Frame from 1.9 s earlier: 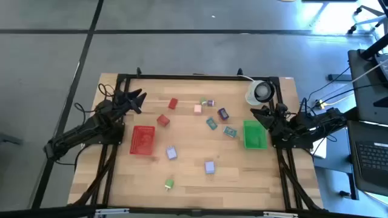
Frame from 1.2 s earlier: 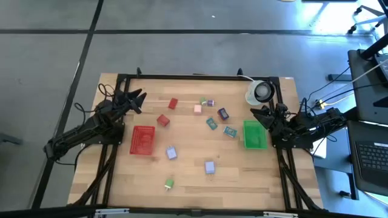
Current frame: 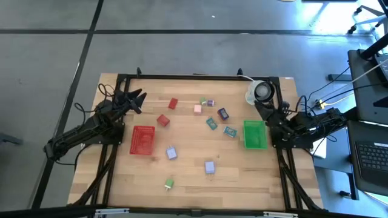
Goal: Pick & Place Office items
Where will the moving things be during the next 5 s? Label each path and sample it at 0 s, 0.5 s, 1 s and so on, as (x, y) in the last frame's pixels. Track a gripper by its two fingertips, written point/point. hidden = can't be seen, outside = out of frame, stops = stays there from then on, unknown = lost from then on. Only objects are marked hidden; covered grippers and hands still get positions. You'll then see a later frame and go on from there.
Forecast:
robot's left gripper: (143, 90)/(147, 94) (141, 89)/(146, 92) (135, 84)/(138, 83) (137, 84)/(139, 84) (139, 81)/(140, 83) (156, 76)/(159, 80) (167, 85)/(172, 89) (167, 93)/(175, 97) (168, 100)/(176, 105) (168, 101)/(176, 106) (170, 102)/(174, 104)
robot's right gripper: (255, 103)/(255, 101) (258, 98)/(259, 97) (260, 96)/(264, 94) (259, 97)/(263, 95) (261, 93)/(263, 92) (262, 87)/(265, 85) (248, 86)/(255, 81) (236, 89)/(244, 83) stops

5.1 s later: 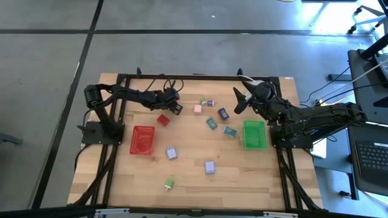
small red eraser: hidden (192, 93) (191, 102) (189, 111) (170, 128) (143, 135) (143, 138) (143, 139) (144, 141) stops
robot's left gripper: (170, 102)/(174, 104) (192, 93)/(195, 96) (198, 91)/(198, 97) (200, 98)/(200, 102) (169, 129)/(170, 131) (138, 131)/(143, 133) (140, 134)/(144, 137) (141, 133)/(147, 136) (147, 130)/(152, 135) (153, 106)/(159, 113) (153, 101)/(159, 108)
robot's right gripper: (234, 88)/(242, 82) (234, 88)/(242, 82) (234, 88)/(242, 82) (234, 88)/(242, 82) (234, 87)/(243, 81) (234, 83)/(243, 79) (230, 85)/(239, 81) (227, 88)/(235, 83) (222, 95)/(229, 88) (224, 117)/(230, 110) (222, 130)/(228, 121)

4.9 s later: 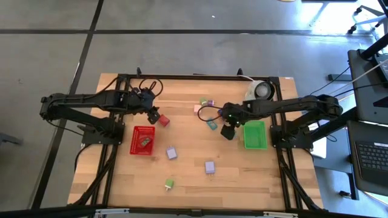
long teal eraser: (230, 131) (230, 131) (230, 131) (230, 131) (227, 127) (215, 103) (210, 85) (210, 77) (208, 76) (203, 77) (197, 78)
robot's left gripper: (153, 101)/(159, 108) (153, 101)/(159, 108) (153, 101)/(159, 108) (152, 100)/(158, 106) (152, 100)/(158, 106) (154, 95)/(160, 101) (164, 84)/(170, 90) (186, 78)/(192, 87) (201, 81)/(206, 91) (199, 75)/(204, 84) (197, 77)/(201, 82)
robot's right gripper: (222, 131)/(227, 122) (224, 133)/(230, 124) (225, 135)/(231, 127) (226, 134)/(230, 128) (226, 133)/(229, 128) (214, 104)/(218, 100) (206, 80)/(209, 76) (209, 74)/(211, 70) (209, 72)/(212, 69) (199, 75)/(201, 72) (195, 76)/(197, 73)

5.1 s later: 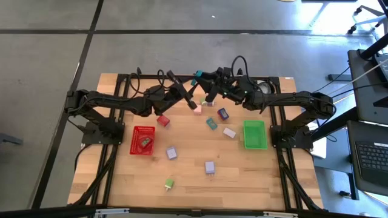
long teal eraser: (196, 78) (196, 78) (197, 79) (198, 79) (195, 75) (187, 107) (174, 135) hidden hidden hidden (140, 136)
robot's left gripper: (197, 77)/(200, 82) (196, 76)/(199, 80) (198, 78)/(200, 81) (198, 78)/(199, 81) (195, 75)/(197, 77) (194, 104)/(195, 105) (151, 145)/(153, 147) (138, 142)/(141, 142) (138, 140)/(143, 141) (146, 130)/(152, 133) (154, 116)/(159, 120)
robot's right gripper: (195, 76)/(197, 72) (194, 76)/(197, 72) (194, 78)/(196, 74) (196, 76)/(200, 70) (208, 92)/(210, 84) (216, 99)/(220, 90) (217, 102)/(221, 91) (217, 102)/(221, 91) (218, 103)/(221, 92) (217, 108)/(224, 100) (210, 124)/(219, 118)

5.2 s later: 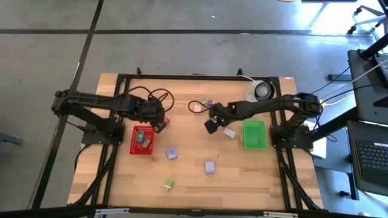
teal eraser: hidden hidden hidden hidden (207, 105) (208, 95) (208, 90) (208, 96) (208, 101) stops
robot's left gripper: (154, 113)/(159, 118) (153, 108)/(158, 113) (153, 106)/(157, 111) (153, 104)/(157, 109) (163, 101)/(167, 106) (182, 92)/(186, 96) (189, 92)/(195, 96) (199, 95)/(206, 96) (208, 101)/(213, 102) (208, 102)/(211, 102) (208, 103)/(210, 103)
robot's right gripper: (209, 127)/(219, 121) (208, 124)/(218, 118) (208, 126)/(217, 120) (210, 125)/(215, 122) (207, 116)/(211, 113) (206, 95)/(210, 91) (206, 93)/(209, 87) (208, 101)/(210, 94) (209, 105)/(211, 99) stops

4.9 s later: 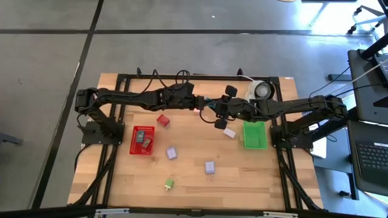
teal eraser: (210, 102) (210, 103) (210, 101) (185, 111) (159, 129) (149, 139) (147, 141) (146, 144) (145, 147) stops
robot's left gripper: (208, 103)/(210, 103) (208, 103)/(210, 103) (207, 99)/(209, 99) (189, 107)/(190, 108) (146, 127)/(148, 128) (144, 130)/(146, 132) (141, 137)/(143, 139) (138, 137)/(143, 141) (144, 123)/(149, 128) (146, 120)/(151, 125) (146, 121)/(151, 125)
robot's right gripper: (210, 106)/(212, 100) (208, 111)/(211, 100) (221, 112)/(224, 99) (231, 110)/(236, 99) (225, 113)/(232, 104) (221, 113)/(227, 104) (220, 113)/(227, 105) (220, 114)/(228, 107) (220, 117)/(228, 111) stops

